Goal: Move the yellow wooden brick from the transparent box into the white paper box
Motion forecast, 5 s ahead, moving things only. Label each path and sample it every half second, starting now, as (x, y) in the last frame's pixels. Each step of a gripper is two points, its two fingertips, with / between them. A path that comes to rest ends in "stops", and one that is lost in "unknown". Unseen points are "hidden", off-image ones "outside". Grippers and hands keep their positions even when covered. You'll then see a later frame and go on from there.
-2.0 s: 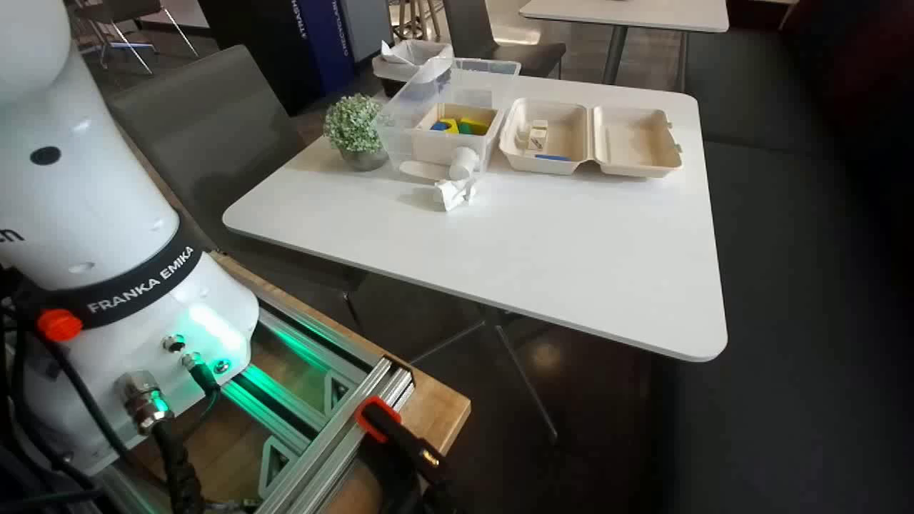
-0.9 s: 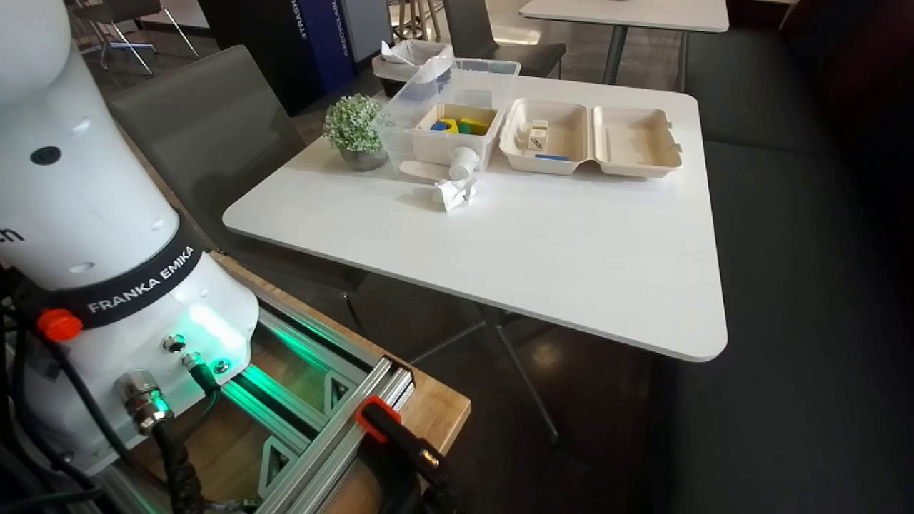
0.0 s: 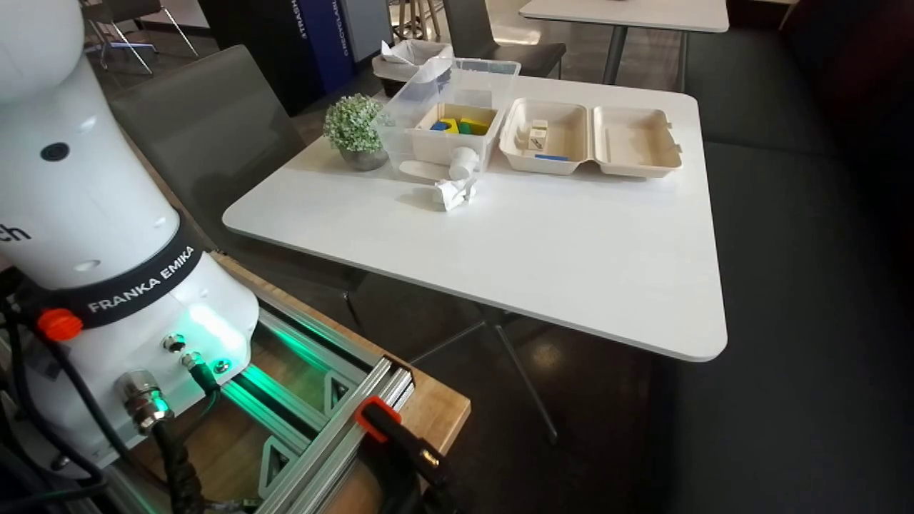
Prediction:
gripper: outside outside (448, 65)/(398, 70) (449, 60)/(400, 65) (449, 60)/(400, 65) (455, 67)/(407, 72) (469, 92)/(426, 96) (463, 113)/(439, 115) (466, 120)/(447, 122) stops

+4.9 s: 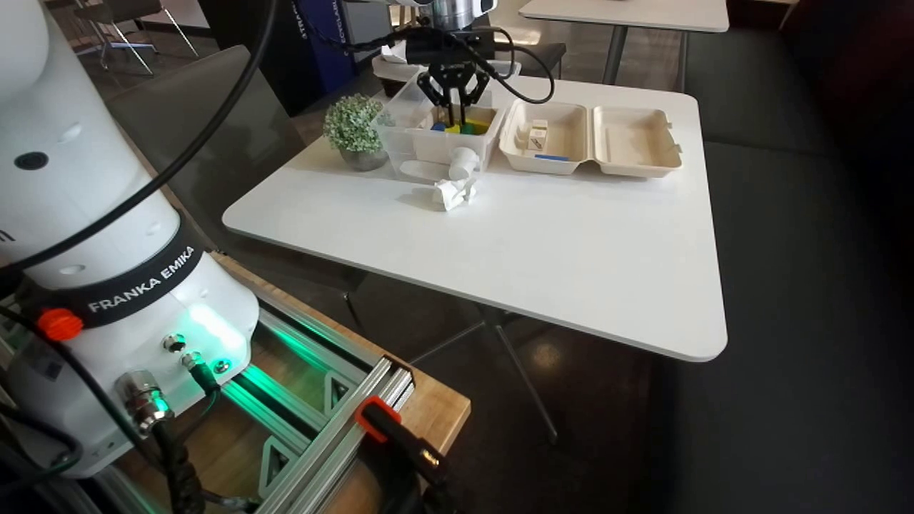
yellow wooden brick: (451, 130) (450, 131) (448, 132) (452, 127) (465, 111) (479, 95) (496, 85) (520, 83) (543, 81) (562, 91) (567, 113)
gripper: (463, 122)/(453, 123) (463, 123)/(452, 124) (459, 126)/(445, 127) (455, 137)/(443, 137) (455, 135)/(447, 135) (472, 101)/(463, 99) (496, 87)/(487, 85) (526, 66)/(517, 65) (570, 60)/(560, 61) (569, 91)/(561, 92) (588, 104)/(573, 105)

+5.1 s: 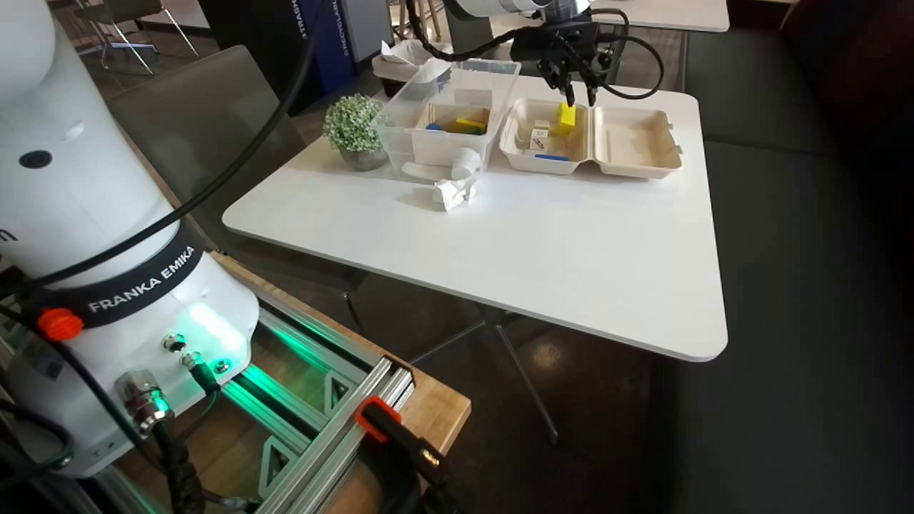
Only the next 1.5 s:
gripper: (591, 103)/(573, 104) (642, 68)/(594, 77) (682, 32)/(620, 54) (686, 26)/(622, 49)

